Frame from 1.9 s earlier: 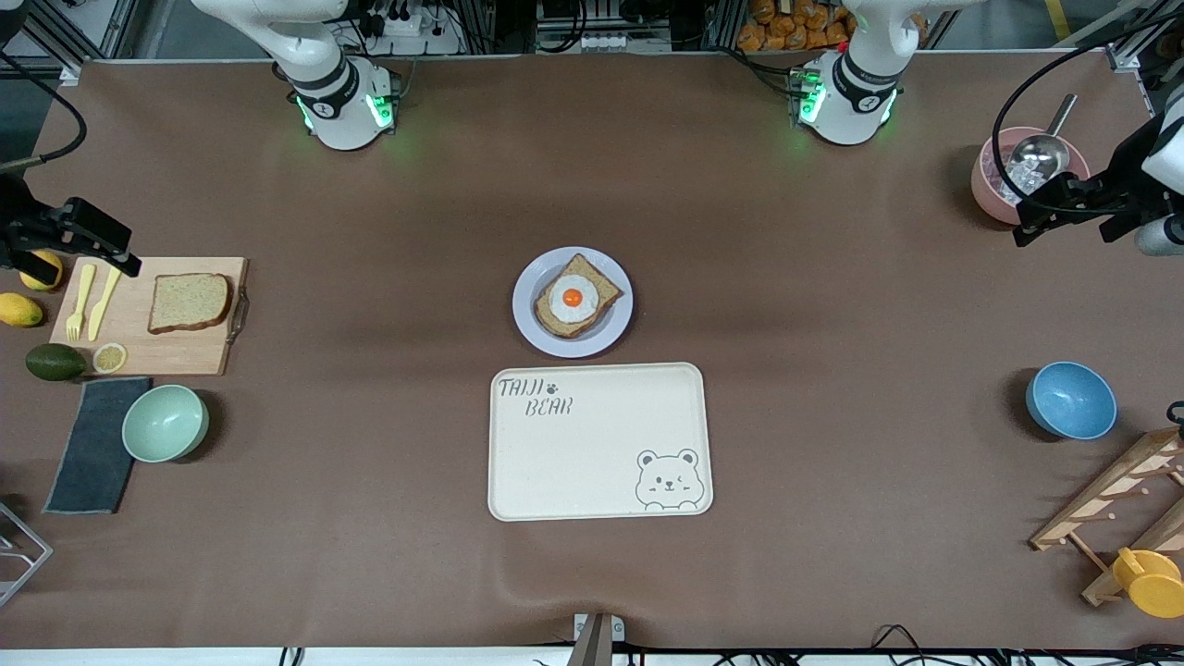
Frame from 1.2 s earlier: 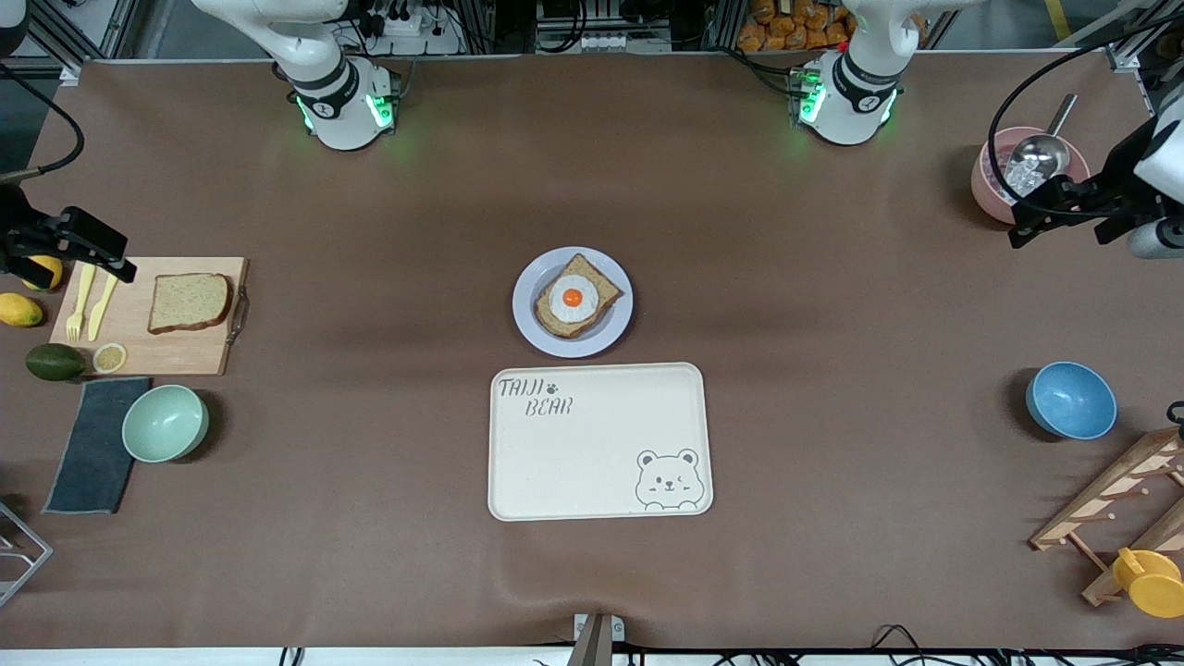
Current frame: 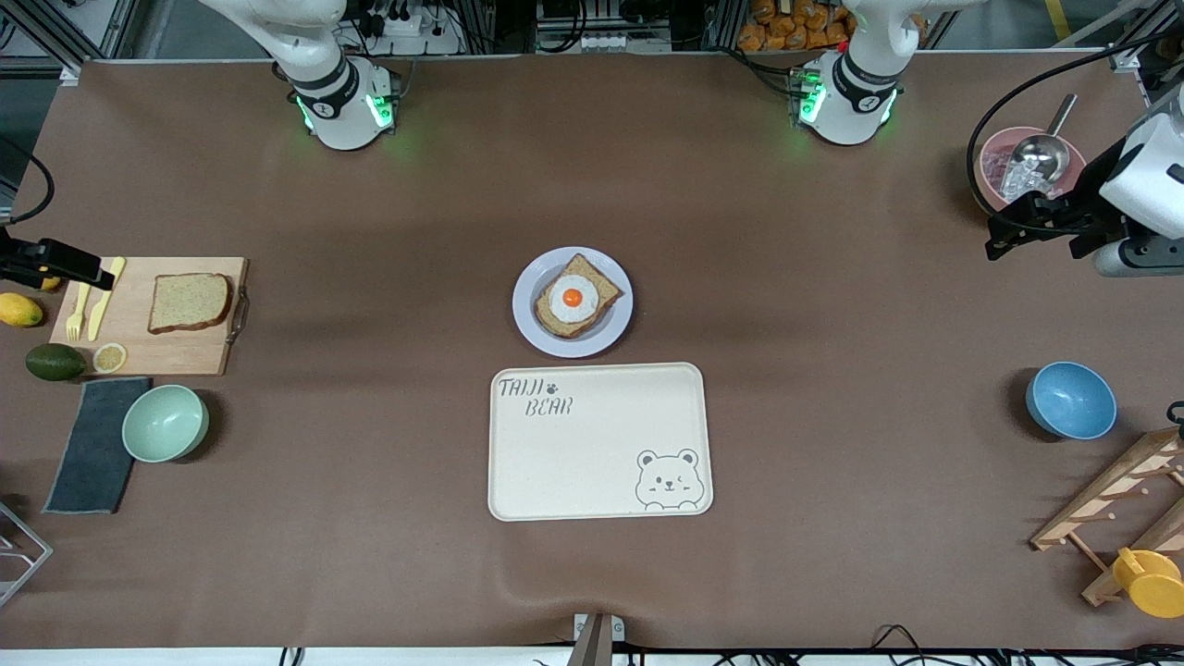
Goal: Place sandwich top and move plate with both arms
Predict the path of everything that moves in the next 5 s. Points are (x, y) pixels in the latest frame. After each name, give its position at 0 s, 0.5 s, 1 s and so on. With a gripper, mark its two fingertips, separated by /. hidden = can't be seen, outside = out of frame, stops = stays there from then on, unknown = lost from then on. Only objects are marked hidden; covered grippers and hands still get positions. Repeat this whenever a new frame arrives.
robot's right gripper: (45, 282)/(109, 283) (43, 291)/(98, 292) (58, 294)/(106, 294) (62, 283)/(105, 282) (86, 299)/(126, 296) (111, 310)/(149, 301) (125, 310)/(154, 300) (147, 309)/(168, 301) (150, 309)/(165, 304) stops

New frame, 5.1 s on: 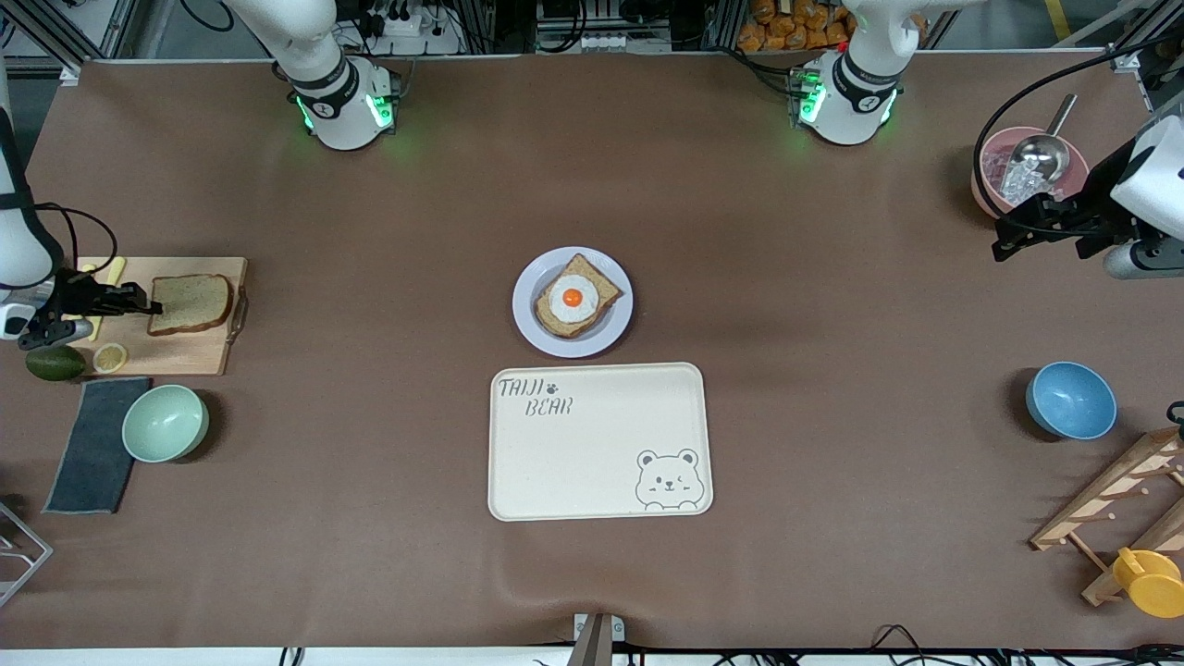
plain bread slice: (189, 303) (178, 309) (203, 309) (247, 317) (322, 321) (408, 323) (474, 320) (526, 310) (568, 298) stops
robot's left gripper: (999, 255)/(1075, 252) (999, 255)/(1075, 252) (998, 255)/(1075, 252) (975, 270)/(1046, 268) (962, 286)/(1031, 284) (969, 287)/(1036, 284) (964, 287)/(1030, 285) (940, 284)/(1007, 285) (884, 300)/(943, 303) (815, 329)/(863, 331) (773, 332)/(810, 335)
robot's right gripper: (157, 309)/(158, 308) (140, 314)/(142, 313) (167, 313)/(168, 312) (209, 325)/(211, 325) (282, 328)/(283, 327) (374, 327)/(375, 326) (445, 321)/(447, 321) (492, 310)/(494, 310) (538, 293)/(540, 293) (537, 296)/(539, 295) (532, 297)/(549, 294)

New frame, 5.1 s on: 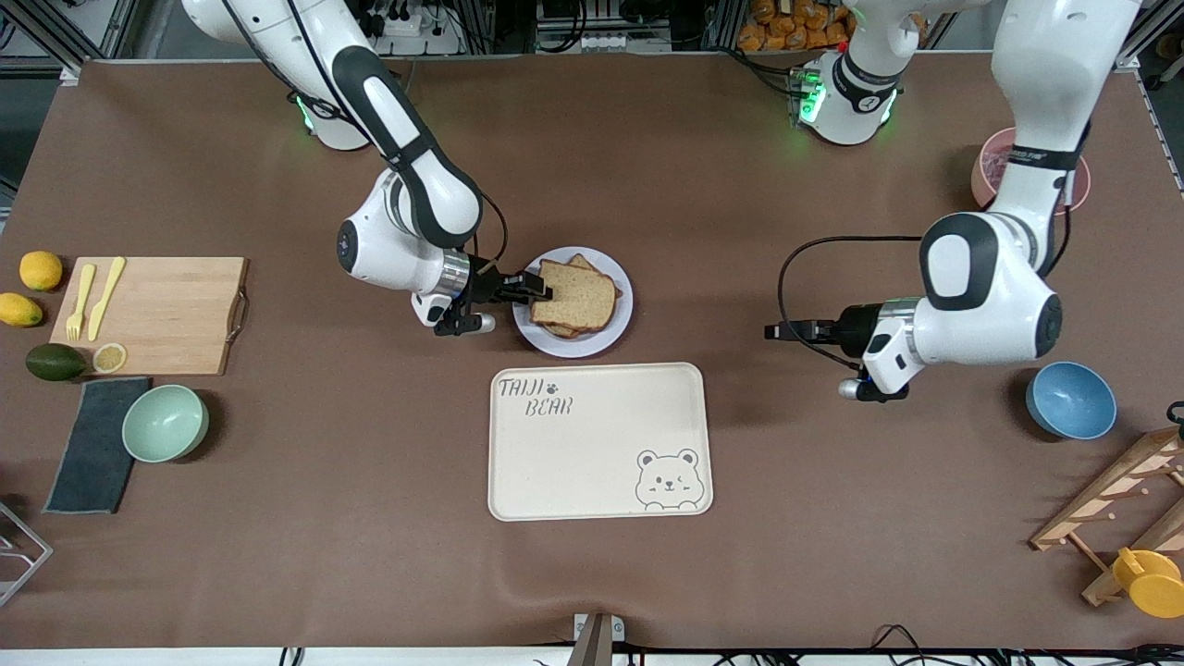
robot's left gripper: (765, 334)/(800, 335) (710, 325)/(736, 329) (683, 318)/(699, 330) (664, 313)/(676, 329) (651, 306)/(658, 319) (646, 304)/(651, 313) (639, 307)/(643, 316) (633, 310)/(637, 317) (629, 311)/(634, 318) stops
robot's right gripper: (529, 298)/(551, 293) (524, 303)/(549, 298) (484, 316)/(512, 314) (377, 346)/(413, 347) (266, 361)/(309, 361) (156, 321)/(216, 312) (86, 237)/(158, 227) (77, 250)/(151, 243) (68, 251)/(145, 246) stops

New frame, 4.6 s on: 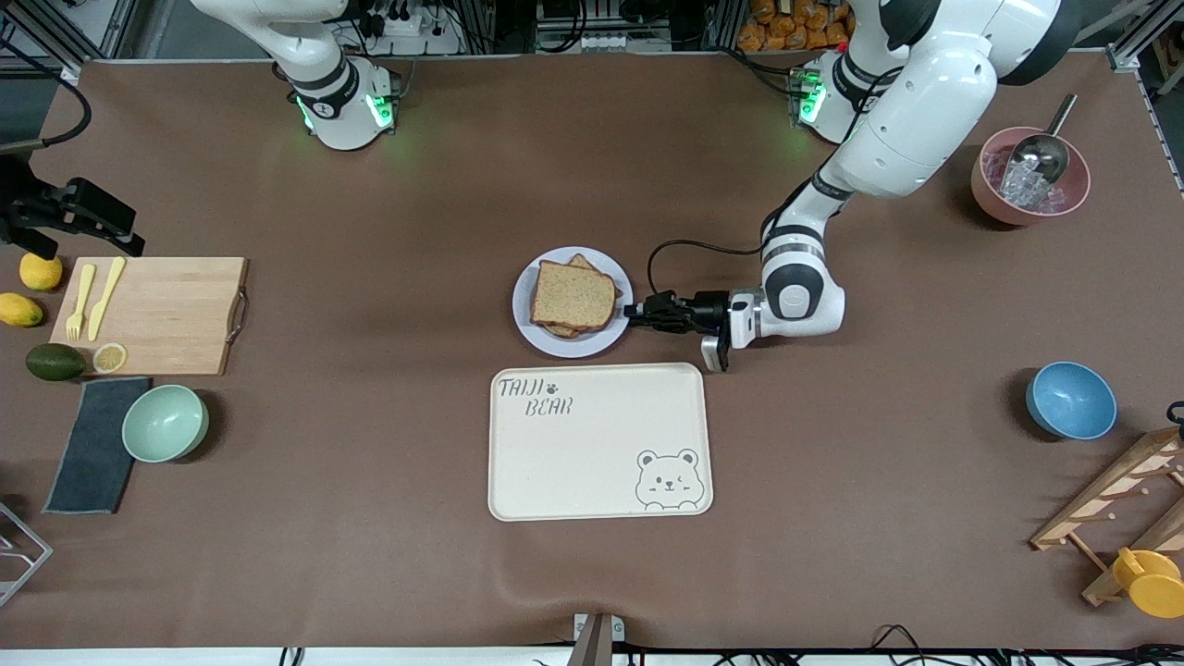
plain bread slice: (574, 296) (572, 296) (570, 296) (566, 297) (556, 299) (547, 300) (555, 305) (561, 317) (574, 337) (591, 368) (607, 399)
round white plate: (574, 302) (572, 302) (570, 302) (566, 303) (556, 305) (548, 308) (553, 312) (559, 324) (571, 344) (588, 372) (603, 401)
bread slice with egg topping: (577, 296) (576, 296) (574, 296) (569, 297) (560, 299) (552, 302) (557, 307) (563, 319) (575, 338) (591, 365) (607, 395)
robot's left gripper: (623, 312)/(626, 317) (623, 312)/(625, 316) (622, 313)/(623, 315) (615, 314)/(615, 315) (611, 316)/(611, 316) (602, 316)/(602, 317) (609, 319)/(609, 320) (617, 331)/(617, 332) (636, 347)/(636, 348) (653, 372)/(652, 373) (673, 399)/(673, 399)

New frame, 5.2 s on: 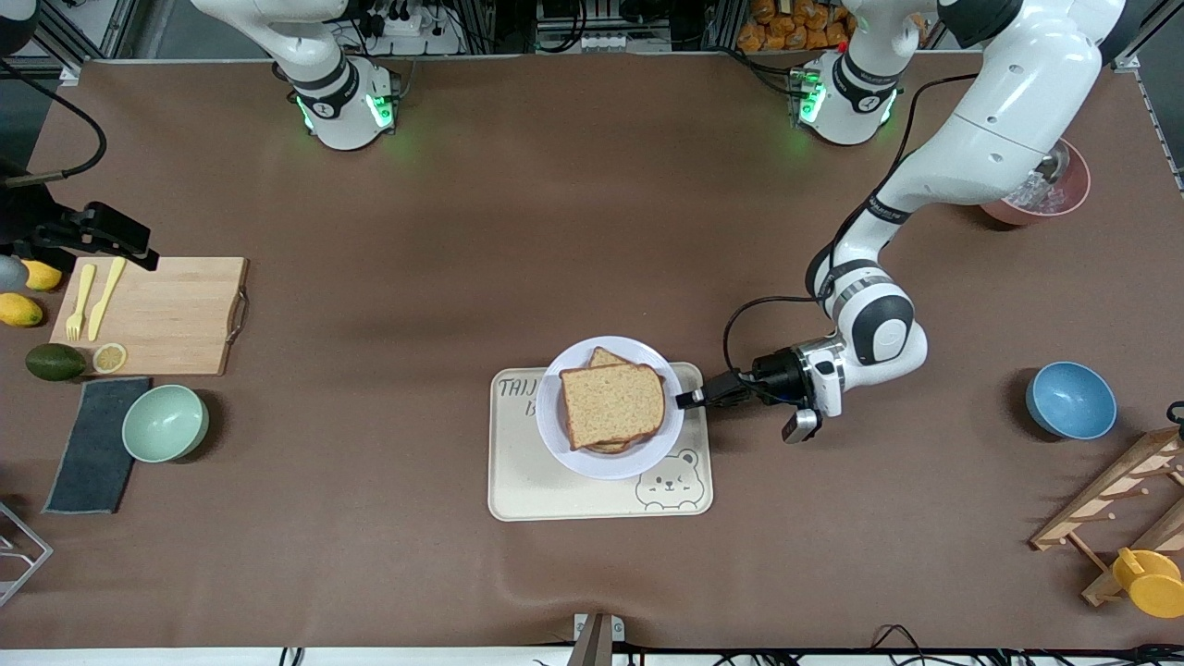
plain bread slice: (612, 405) (609, 416) (611, 427) (611, 432) stops
round white plate: (609, 407) (607, 418) (611, 429) stops
bread slice with egg topping: (612, 401) (609, 412) (613, 422) (613, 427) stops
robot's left gripper: (677, 404)/(677, 405) (672, 416)/(672, 416) (670, 425)/(670, 425) (669, 429)/(669, 430) (671, 434)/(671, 434) (675, 435)/(678, 440) (710, 429)/(723, 437) (788, 402)/(827, 412) (906, 350)/(968, 365) (996, 282)/(1076, 294) (1025, 222)/(1112, 225)

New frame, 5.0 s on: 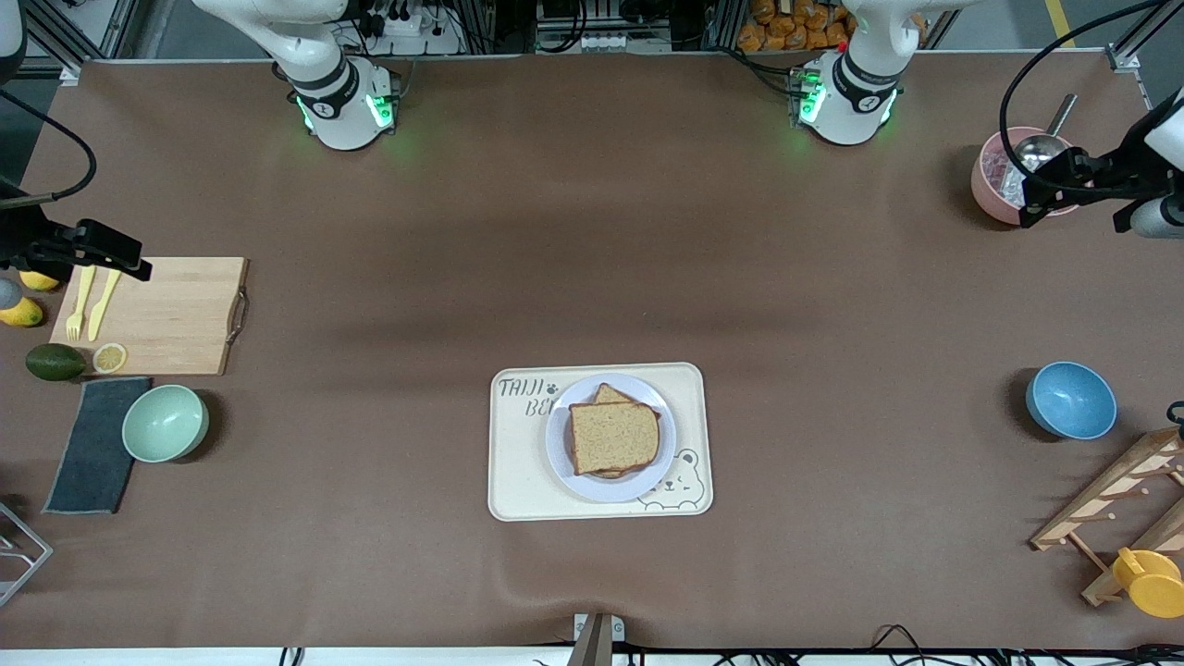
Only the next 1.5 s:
robot's left gripper: (1025, 221)/(1112, 224) (1022, 221)/(1106, 220) (1003, 223)/(1085, 221) (1004, 227)/(1086, 224)

